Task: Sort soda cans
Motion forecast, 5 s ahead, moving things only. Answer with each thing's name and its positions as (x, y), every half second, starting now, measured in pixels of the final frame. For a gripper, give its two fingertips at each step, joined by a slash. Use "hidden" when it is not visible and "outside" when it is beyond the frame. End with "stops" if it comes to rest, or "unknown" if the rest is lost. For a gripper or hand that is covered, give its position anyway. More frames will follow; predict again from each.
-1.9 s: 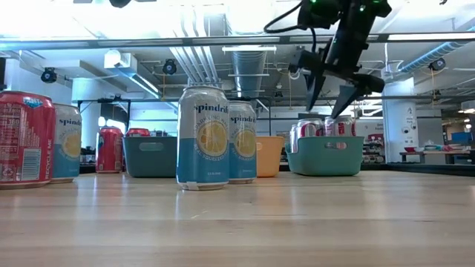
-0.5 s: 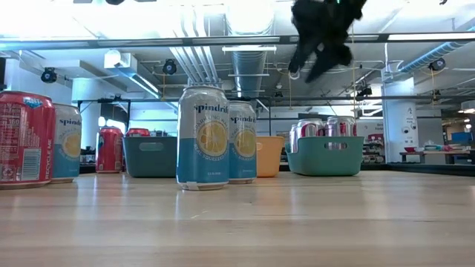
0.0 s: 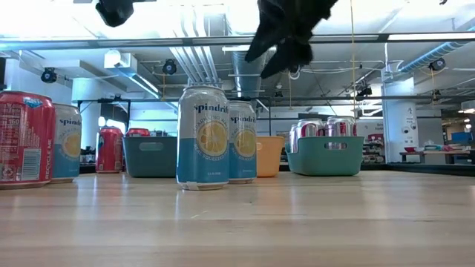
blue and white Spindrift can: (236, 142) (236, 142) (236, 142) (236, 142) (233, 124) (235, 93) (246, 127) (242, 138) (239, 143) (235, 148) (235, 149)
right gripper: (246, 61)/(262, 78) (227, 90)/(235, 100) (229, 106)/(241, 110) (230, 120)/(246, 117) (228, 104)/(244, 103) (228, 74)/(247, 75) (239, 113)/(259, 109) (236, 120)/(255, 117) (235, 113)/(250, 113) (234, 106)/(245, 109) (213, 68)/(221, 85)

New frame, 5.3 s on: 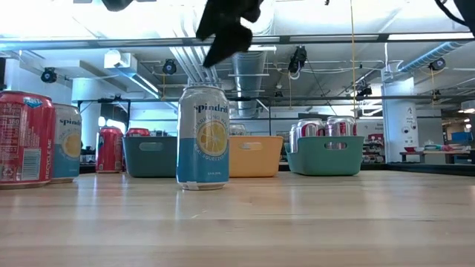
blue and white Spindrift can: (203, 138) (203, 138) (202, 138) (202, 138) (214, 84) (252, 105) (249, 135) (255, 148) stops
right gripper: (198, 40)/(204, 67) (196, 83)/(211, 95) (191, 97)/(212, 103) (186, 111)/(214, 112) (203, 55)/(231, 67) (240, 90)/(266, 88) (238, 120)/(261, 115) (243, 126)/(266, 121) (247, 107)/(258, 111) (259, 134)/(264, 132) (264, 147)/(266, 142)

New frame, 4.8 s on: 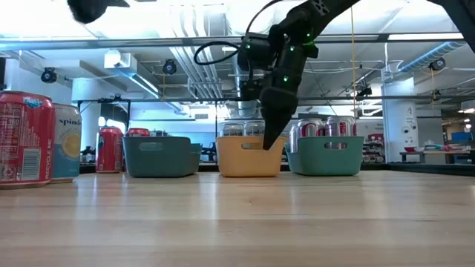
blue and white Spindrift can: (58, 142) (58, 142) (58, 142) (58, 142) (58, 142) (58, 142) (60, 142) (65, 140) (109, 120) (163, 96) (208, 82)
left gripper: (129, 6)/(142, 0) (105, 34)/(119, 22) (81, 61)/(96, 43) (71, 83)/(95, 68) (61, 98)/(92, 89) (47, 108)/(82, 105) (41, 129)/(75, 130) (47, 129)/(81, 130) (92, 110)/(124, 109) (146, 87)/(174, 84) (191, 73)/(217, 69)
right gripper: (266, 150)/(267, 144) (262, 142)/(264, 138) (258, 135)/(261, 132) (246, 114)/(253, 118) (237, 100)/(248, 108) (237, 100)/(248, 108) (237, 100)/(248, 109) (239, 100)/(252, 110) (251, 80)/(263, 91) (264, 54)/(276, 66) (277, 35)/(288, 47)

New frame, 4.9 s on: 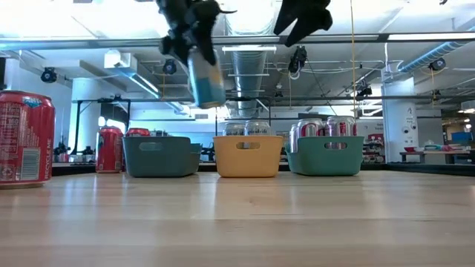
blue and white Spindrift can: (206, 77) (216, 99) (226, 121) (233, 136) (235, 141) (236, 145) stops
left gripper: (189, 69)/(215, 65) (200, 90)/(225, 88) (210, 111)/(236, 111) (196, 113)/(218, 116) (144, 86)/(157, 91) (92, 59)/(96, 66) (43, 72)/(18, 59) (14, 96)/(0, 80) (9, 103)/(0, 91) (11, 109)/(0, 99) (16, 114)/(0, 105)
right gripper: (275, 34)/(287, 46) (281, 38)/(292, 50) (287, 43)/(298, 55) (291, 44)/(300, 57) (290, 42)/(300, 56) (290, 40)/(300, 56) (284, 36)/(296, 52) (282, 35)/(295, 52) (277, 47)/(291, 66) (273, 55)/(290, 70) (273, 56)/(289, 70)

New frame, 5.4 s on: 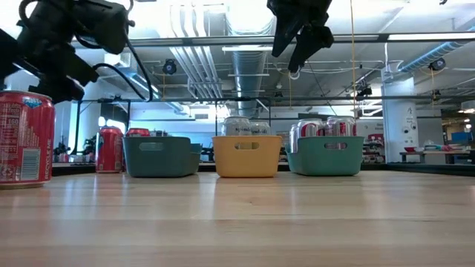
blue and white Spindrift can: hidden hidden hidden (0, 139) (2, 134) (6, 122) (69, 116) (131, 110) (186, 123) (211, 136) (209, 131)
red Coca-Cola can: (21, 139) (23, 139) (29, 140) (33, 140) (35, 140) (41, 139) (53, 139) (66, 139) (70, 139) stops
left gripper: (21, 119)/(0, 110) (13, 119)/(0, 111) (4, 120)/(0, 117) (0, 121)/(0, 119) (5, 113)/(0, 113) (16, 96)/(0, 95) (74, 93)/(61, 93) (131, 90)/(122, 91) (183, 102)/(176, 103) (207, 114)/(201, 115) (204, 106)/(198, 107)
right gripper: (274, 56)/(289, 70) (275, 56)/(289, 70) (278, 56)/(290, 71) (283, 57)/(290, 72) (285, 56)/(291, 71) (287, 51)/(291, 68) (294, 55)/(299, 68) (300, 59)/(306, 67) (330, 41)/(337, 52) (353, 18)/(360, 34) (354, 13)/(362, 30)

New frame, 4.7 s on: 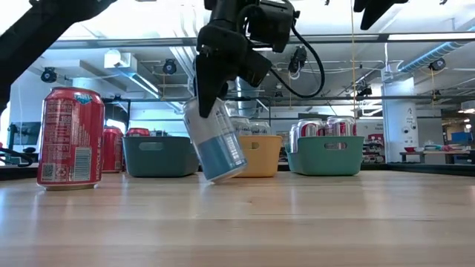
blue and white Spindrift can: (215, 139) (206, 125) (193, 134) (191, 140) (205, 141) (207, 141) (221, 140) (241, 141) (249, 141) stops
left gripper: (210, 116)/(204, 117) (200, 100)/(194, 101) (189, 109)/(177, 111) (182, 106)/(170, 109) (180, 83)/(177, 91) (173, 113)/(161, 109) (200, 120)/(195, 122) (204, 108)/(201, 110) (192, 85)/(190, 87) (179, 75)/(179, 67) (177, 78)/(179, 62)
right gripper: (356, 12)/(364, 30) (353, 13)/(361, 30) (351, 14)/(359, 31) (350, 13)/(359, 30) (354, 10)/(364, 28) (353, 12)/(361, 27) (344, 14)/(353, 31) (315, 31)/(328, 52) (274, 56)/(289, 73) (241, 84)/(260, 95) (233, 121)/(262, 125)

